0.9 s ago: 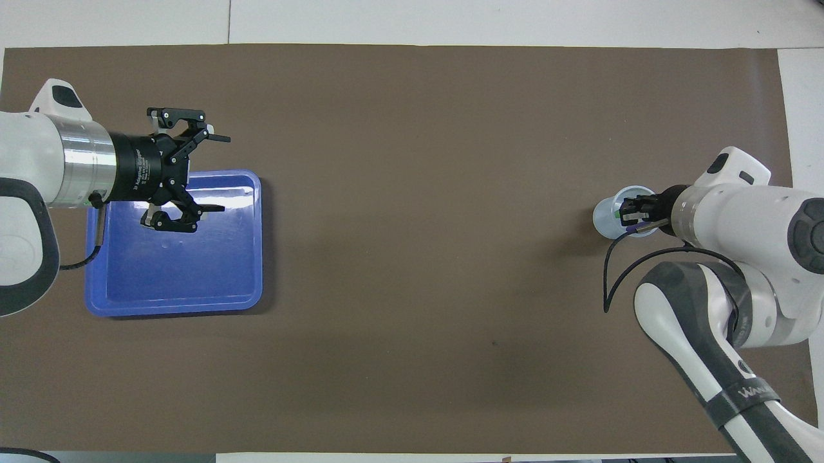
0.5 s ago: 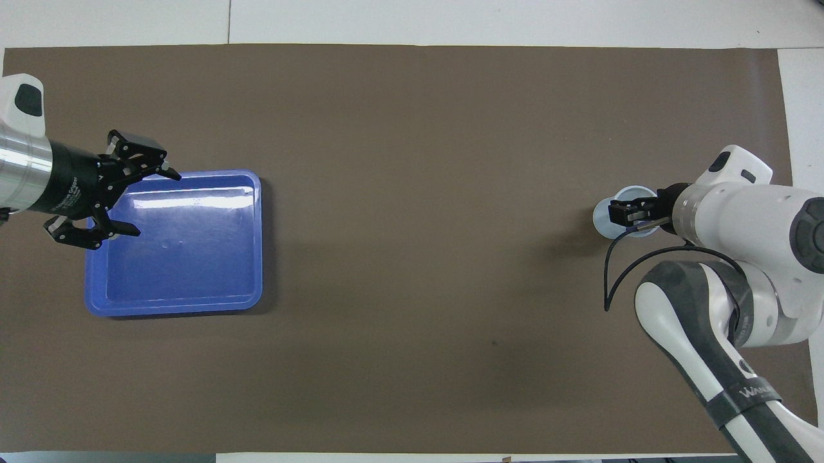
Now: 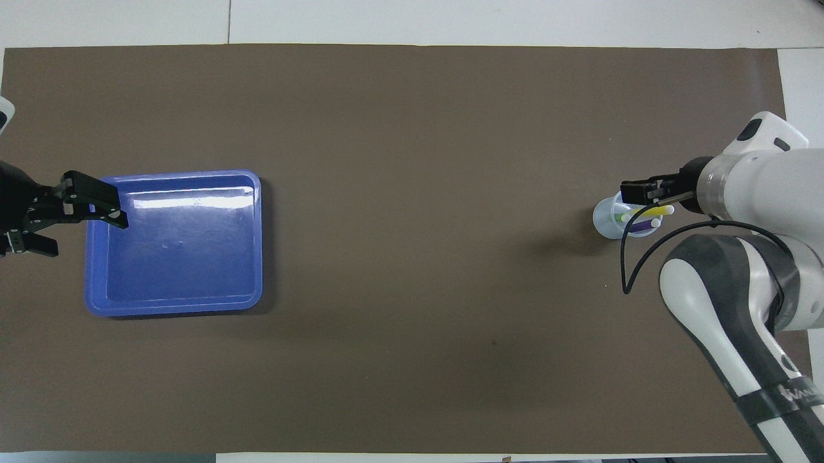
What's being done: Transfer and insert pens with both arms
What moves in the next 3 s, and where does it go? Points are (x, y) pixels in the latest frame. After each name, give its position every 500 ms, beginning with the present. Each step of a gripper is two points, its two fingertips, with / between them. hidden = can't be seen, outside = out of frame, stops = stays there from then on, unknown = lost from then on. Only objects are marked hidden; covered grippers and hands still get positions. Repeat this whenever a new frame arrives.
robot's left gripper: (123, 223)/(57, 248) (129, 214)/(54, 215) (127, 211)/(53, 210) (103, 218)/(30, 211) (107, 220)/(34, 214) stops
robot's right gripper: (681, 174)/(628, 187) (731, 173)/(668, 176) (770, 168)/(699, 163) (786, 173)/(712, 168) (798, 193)/(724, 185) stops

